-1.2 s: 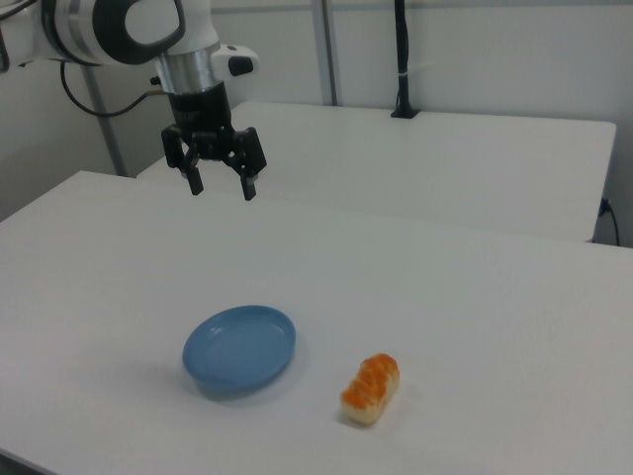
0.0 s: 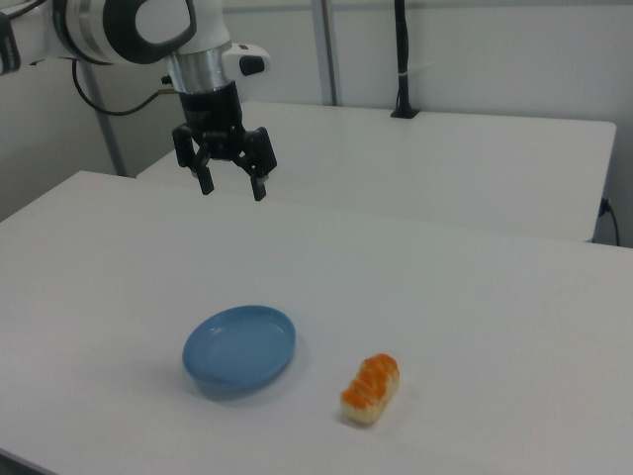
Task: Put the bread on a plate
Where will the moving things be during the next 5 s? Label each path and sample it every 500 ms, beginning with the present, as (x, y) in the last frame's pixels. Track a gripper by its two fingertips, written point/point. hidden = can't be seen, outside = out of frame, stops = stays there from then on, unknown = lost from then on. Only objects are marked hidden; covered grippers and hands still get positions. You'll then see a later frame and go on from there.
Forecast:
bread roll: (370, 389) (370, 389) (370, 389) (370, 389) (370, 389) (370, 389) (371, 389) (373, 390) (375, 391) (356, 378) (310, 346)
gripper: (260, 198)/(213, 193) (259, 200)/(212, 195) (260, 200)/(213, 195) (260, 200)/(213, 195) (263, 204)/(216, 200) (303, 243)/(259, 237) (373, 310)/(323, 301) (397, 364)/(347, 354) (396, 393)/(355, 384) (388, 392)/(363, 387) (335, 312)/(311, 306)

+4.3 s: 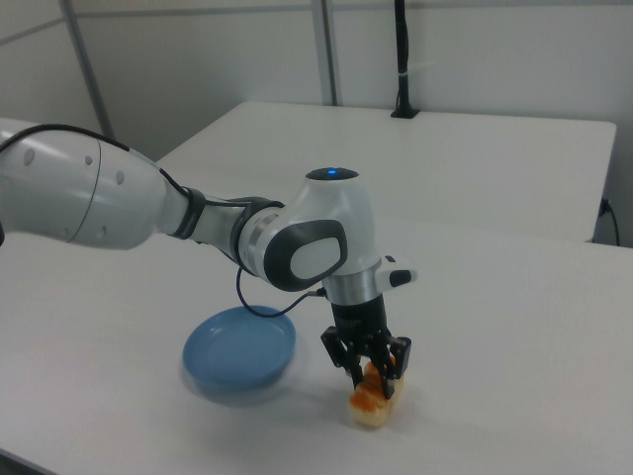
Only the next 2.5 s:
bread roll: (376, 392) (329, 359) (282, 327) (243, 305) (234, 330) (233, 340)
gripper: (390, 397)/(363, 391) (364, 350)/(339, 344) (292, 296)/(270, 291) (250, 310)/(228, 304) (249, 328)/(221, 322) (257, 305)/(217, 295)

